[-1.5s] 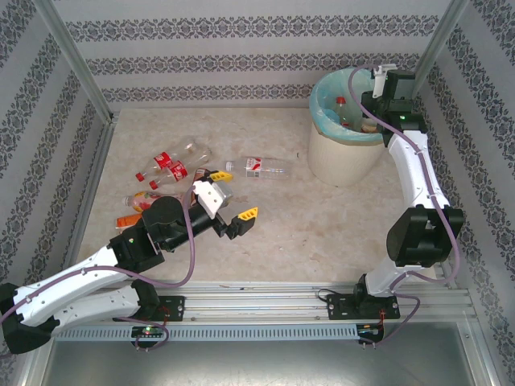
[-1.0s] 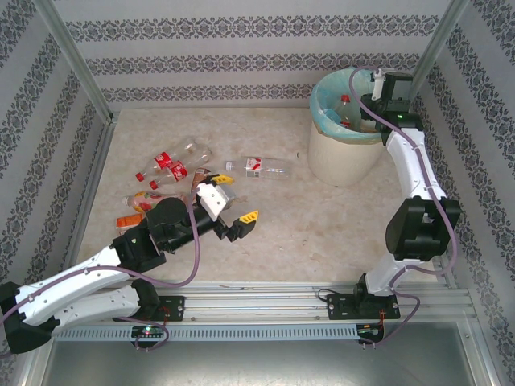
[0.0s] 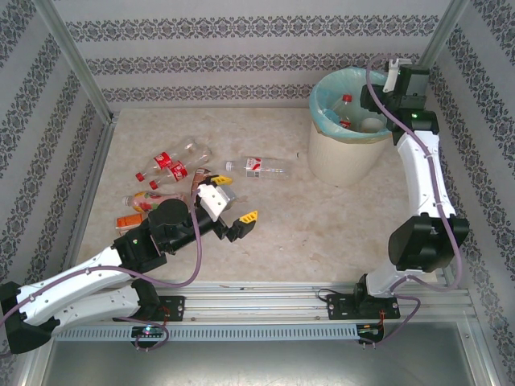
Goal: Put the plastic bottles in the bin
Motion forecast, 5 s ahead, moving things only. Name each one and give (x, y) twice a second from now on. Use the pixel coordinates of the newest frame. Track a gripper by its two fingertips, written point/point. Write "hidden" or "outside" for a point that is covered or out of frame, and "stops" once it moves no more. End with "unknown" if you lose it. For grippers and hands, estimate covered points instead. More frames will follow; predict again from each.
brown-label coffee bottle: (199, 190) (199, 190) (199, 190) (199, 190) (199, 190) (200, 191) (200, 191) (201, 190) (201, 187) (208, 178) (231, 171)
orange-label bottle with gold cap: (141, 222) (141, 222) (141, 222) (141, 222) (141, 222) (141, 222) (141, 222) (140, 225) (139, 230) (137, 233) (135, 233)
robot's left gripper: (233, 183)/(256, 211) (233, 183)/(256, 211) (232, 182)/(256, 210) (231, 181)/(255, 209) (201, 165)/(233, 181) (184, 180)/(213, 185) (183, 191)/(208, 191) (193, 195)/(210, 195) (191, 188)/(205, 188) (193, 184)/(206, 184) (224, 176)/(234, 185)
robot's right gripper: (369, 91)/(391, 93) (373, 98)/(377, 98) (378, 102)/(383, 102) (376, 105)/(387, 107) (363, 90)/(386, 91) (304, 138)/(325, 132) (294, 160)/(316, 151) (296, 151)/(320, 140) (298, 150)/(323, 139) (299, 153)/(322, 143) (251, 173)/(269, 151)

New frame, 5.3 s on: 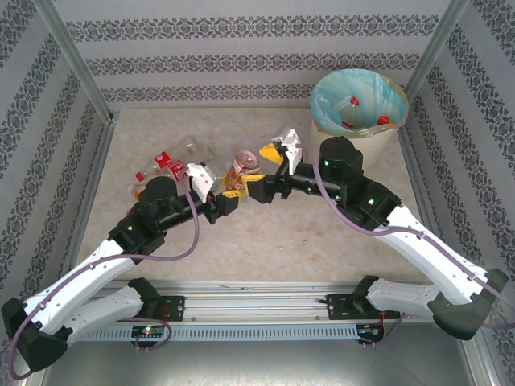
brown-label coffee bottle: (239, 175) (242, 177) (255, 162) (300, 132) (354, 98) (344, 109) (341, 111) hidden hidden hidden hidden
robot's left gripper: (233, 179)/(242, 190) (237, 183)/(245, 196) (221, 169)/(243, 195) (212, 164)/(237, 186) (211, 169)/(237, 187) (212, 169)/(238, 186) (213, 170)/(239, 187) (213, 170)/(239, 187) (194, 166)/(225, 179) (140, 183)/(172, 180) (119, 225)/(144, 209)
robot's right gripper: (243, 178)/(259, 154) (234, 173)/(243, 159) (244, 158)/(252, 147) (325, 74)/(342, 67) (348, 81)/(364, 78) (327, 95)/(351, 91) (336, 81)/(352, 79) (338, 108)/(348, 109) (342, 88)/(358, 89) (315, 115)/(334, 110) (290, 147)/(309, 141)

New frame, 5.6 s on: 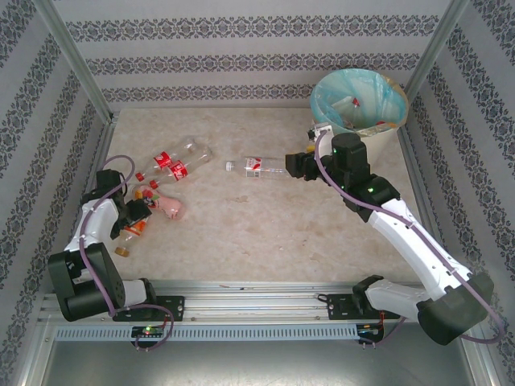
orange-label bottle with gold cap: (134, 230) (138, 229) (139, 229) (132, 212) (123, 191) (164, 185) (217, 182) (251, 181) (253, 179) (280, 150) (334, 97)
robot's left gripper: (122, 230)/(144, 216) (132, 233)/(154, 219) (136, 233)/(154, 222) (131, 224)/(145, 215) (111, 203)/(126, 194) (168, 163)/(185, 161) (235, 180)/(247, 192) (248, 185)/(258, 200) (251, 184)/(260, 200) (243, 171)/(261, 193) (249, 157)/(270, 177)
robot's right gripper: (288, 156)/(306, 150) (289, 158)/(308, 153) (289, 159)/(308, 155) (291, 160)/(310, 156) (302, 161)/(322, 155) (304, 158)/(322, 153) (262, 181)/(274, 165) (244, 185)/(261, 160) (237, 185)/(247, 169) (255, 157)/(269, 142) (326, 60)/(347, 56)

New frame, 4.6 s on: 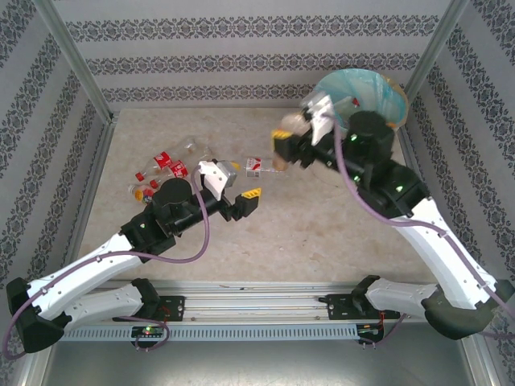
orange-label bottle with gold cap: (289, 140) (342, 90) (350, 87) (349, 91) (349, 96) (354, 105) (358, 114) (362, 121) stops
robot's left gripper: (240, 168)/(260, 189) (251, 157)/(272, 177) (250, 157)/(272, 175) (250, 157)/(272, 177) (252, 159)/(274, 181) (252, 159)/(275, 181) (252, 161)/(275, 182) (255, 163)/(277, 183) (252, 142)/(274, 161) (228, 138)/(251, 152) (211, 139)/(236, 146)
robot's right gripper: (272, 133)/(288, 121) (332, 59)/(352, 55) (343, 74)/(361, 71) (333, 70)/(351, 68) (336, 89)/(352, 89) (352, 70)/(370, 69) (348, 84)/(374, 83) (350, 88)/(371, 87) (339, 118)/(364, 115) (328, 139)/(352, 134) (313, 140)/(335, 133)

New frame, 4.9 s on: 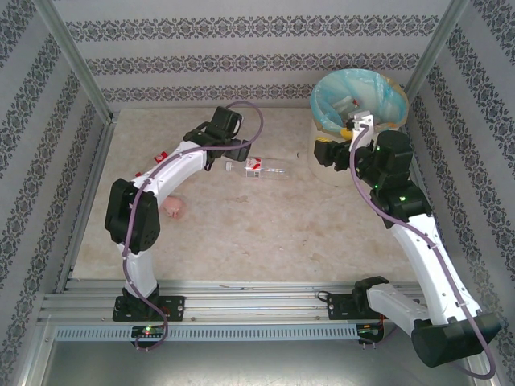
clear cola bottle with red label: (167, 158) (167, 158) (167, 158) (167, 158) (157, 146) (145, 133) (136, 124) (133, 121) (133, 123) (134, 125) (147, 127)
clear cola bottle with red label: (182, 167) (182, 167) (182, 167) (182, 167) (187, 160) stops
pink fruit-label bottle: (158, 201) (158, 201) (158, 201) (158, 201) (164, 191) (171, 187) (175, 191) stops
robot's left gripper: (216, 138)/(241, 147) (146, 161)/(171, 150) (120, 190)/(143, 173) (127, 204)/(149, 187) (148, 224)/(167, 206) (131, 183)/(152, 166) (122, 113)/(145, 104) (106, 116)/(127, 105) (113, 116)/(131, 104) (118, 121)/(137, 110) (138, 123)/(161, 117)
robot's right gripper: (317, 139)/(339, 132) (291, 151)/(311, 139) (269, 159)/(287, 143) (266, 162)/(283, 144) (262, 167)/(279, 150) (260, 169)/(277, 152) (251, 168)/(267, 153) (241, 174)/(256, 161) (234, 174)/(248, 163) (229, 178)/(244, 167) (228, 180)/(242, 169)

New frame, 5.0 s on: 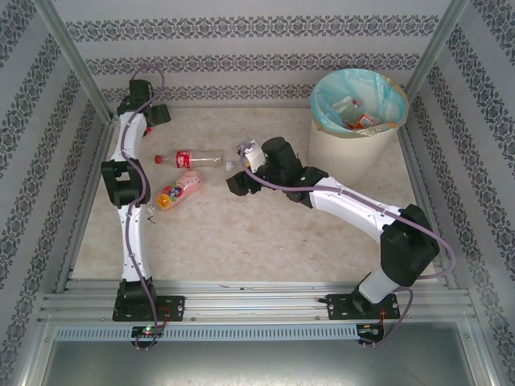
clear cola bottle with red label: (147, 127) (151, 131) (157, 132) (163, 136) (171, 142) (179, 130) (211, 85) (236, 116) (260, 147) (293, 139) (330, 106)
robot's left gripper: (139, 124)/(161, 117) (131, 113)/(155, 108) (136, 121)/(161, 119) (159, 132)/(181, 134) (162, 137)/(180, 139) (164, 133)/(177, 133) (201, 79)/(219, 86) (264, 150)/(275, 164) (268, 158)/(277, 172) (268, 162)/(277, 179) (263, 156)/(281, 183)
robot's right gripper: (228, 180)/(242, 169) (228, 181)/(243, 170) (229, 185)/(243, 173) (230, 186)/(245, 173) (231, 187)/(245, 173) (229, 181)/(243, 166) (261, 143)/(283, 125) (311, 153)/(336, 132) (272, 149)/(299, 134) (266, 145)/(283, 136) (291, 127)/(310, 119)

